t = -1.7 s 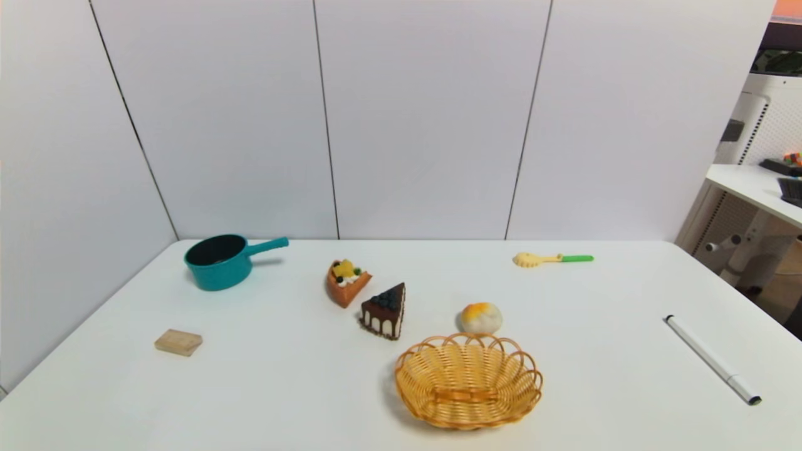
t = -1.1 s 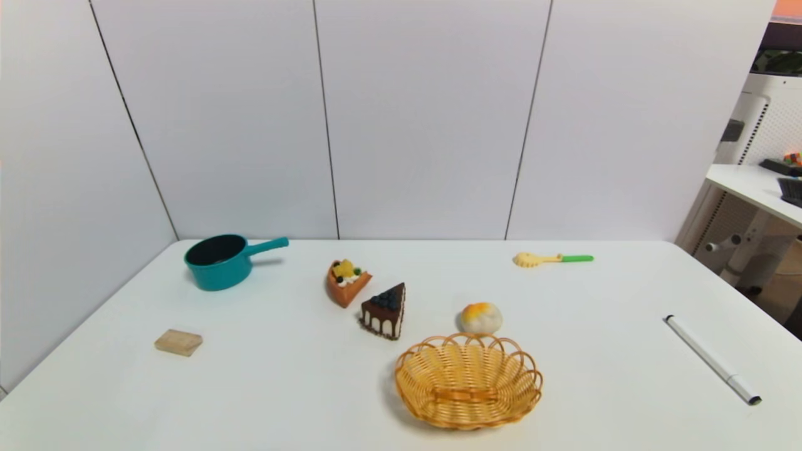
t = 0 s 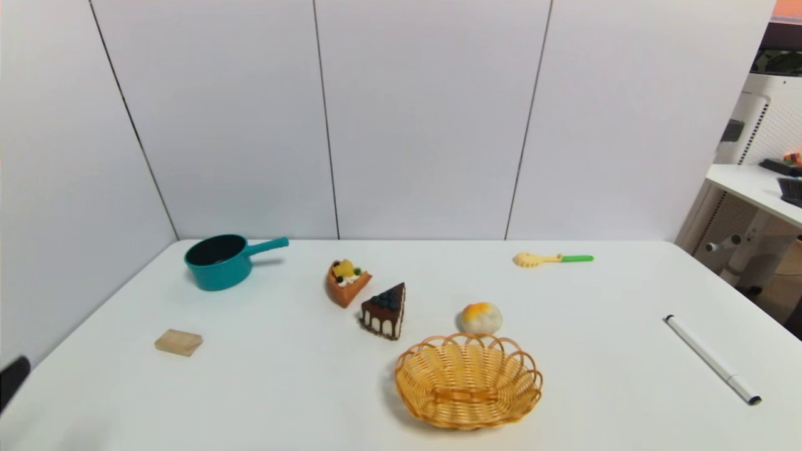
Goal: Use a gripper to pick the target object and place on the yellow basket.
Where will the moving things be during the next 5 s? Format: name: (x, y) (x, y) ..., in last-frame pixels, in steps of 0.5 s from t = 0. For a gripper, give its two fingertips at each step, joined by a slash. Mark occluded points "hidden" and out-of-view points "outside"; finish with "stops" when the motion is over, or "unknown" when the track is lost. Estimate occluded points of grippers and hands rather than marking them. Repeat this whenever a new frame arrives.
teal saucepan: (226, 261) (226, 261) (226, 261) (226, 261) (226, 261) (226, 261) (226, 261) (225, 260) (214, 256) (212, 243) (227, 186)
robot's left gripper: outside outside/(39, 45) (105, 79)/(176, 90) (119, 175)/(164, 204) (152, 217)/(173, 253) (191, 238)/(202, 273) (207, 244)/(217, 279) (215, 255)/(221, 279) (221, 269)/(221, 272) (216, 256)/(217, 259) (203, 202)/(205, 205)

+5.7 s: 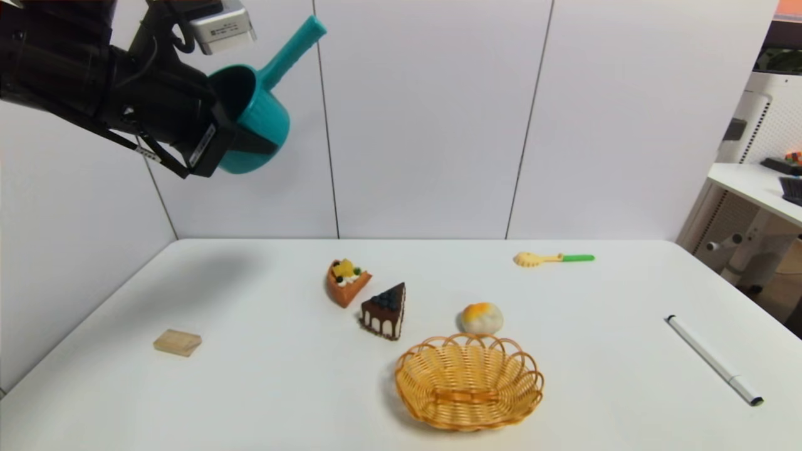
teal saucepan: (247, 110) (339, 167) (427, 231) (477, 305) (482, 339) (489, 352) (494, 357) stops
robot's left gripper: (263, 129)/(266, 132) (338, 172)/(341, 176) (454, 257)/(457, 262) (503, 319)/(506, 325) (500, 350)/(502, 355) (493, 327)/(516, 377) (468, 254)/(509, 320) (282, 131)/(338, 176) (46, 183)/(135, 223) outside/(75, 427) outside

